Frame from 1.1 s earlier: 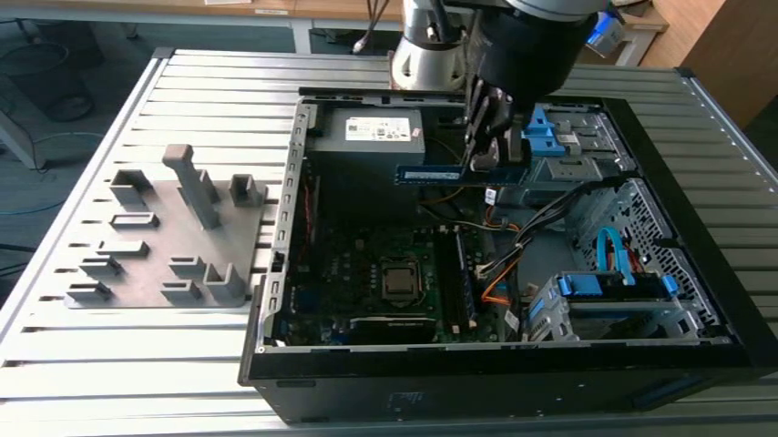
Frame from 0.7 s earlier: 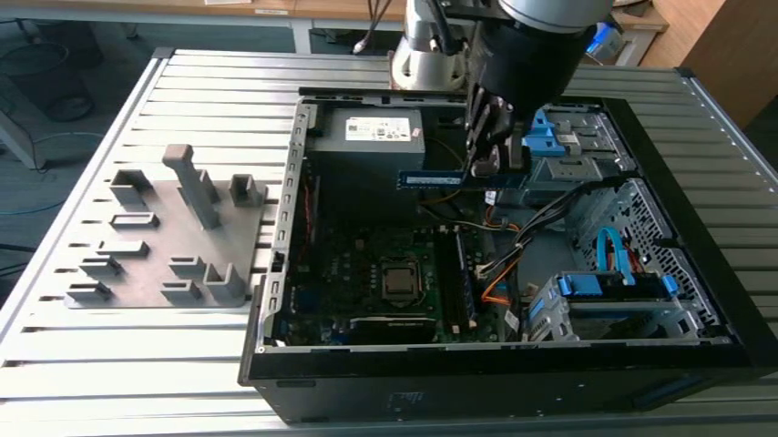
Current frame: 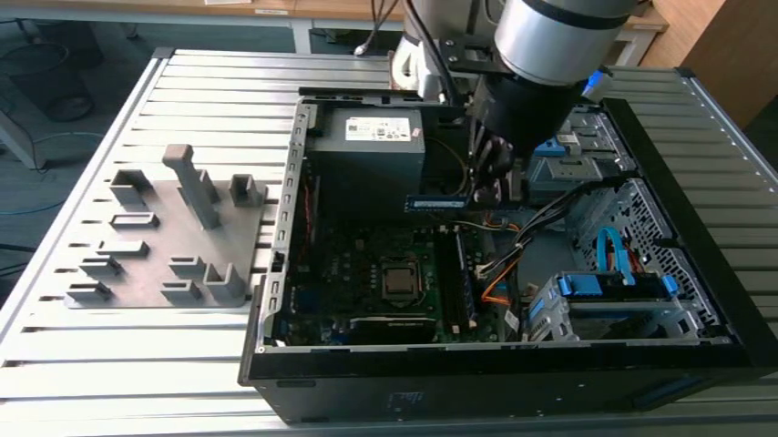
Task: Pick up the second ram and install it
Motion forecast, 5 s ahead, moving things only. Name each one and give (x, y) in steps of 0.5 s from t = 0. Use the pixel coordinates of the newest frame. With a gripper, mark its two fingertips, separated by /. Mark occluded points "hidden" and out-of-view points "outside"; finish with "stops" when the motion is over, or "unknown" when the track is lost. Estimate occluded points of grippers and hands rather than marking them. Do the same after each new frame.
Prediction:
RAM stick: (467, 204) (461, 218) (445, 226) (435, 227) (429, 228) (428, 238) (427, 247) stops
gripper: (472, 204)/(473, 206) (471, 220)/(471, 223) (453, 227)/(453, 230) (441, 231)/(442, 235) (436, 225)/(436, 228) (436, 237)/(436, 240) (436, 248)/(436, 251) stops

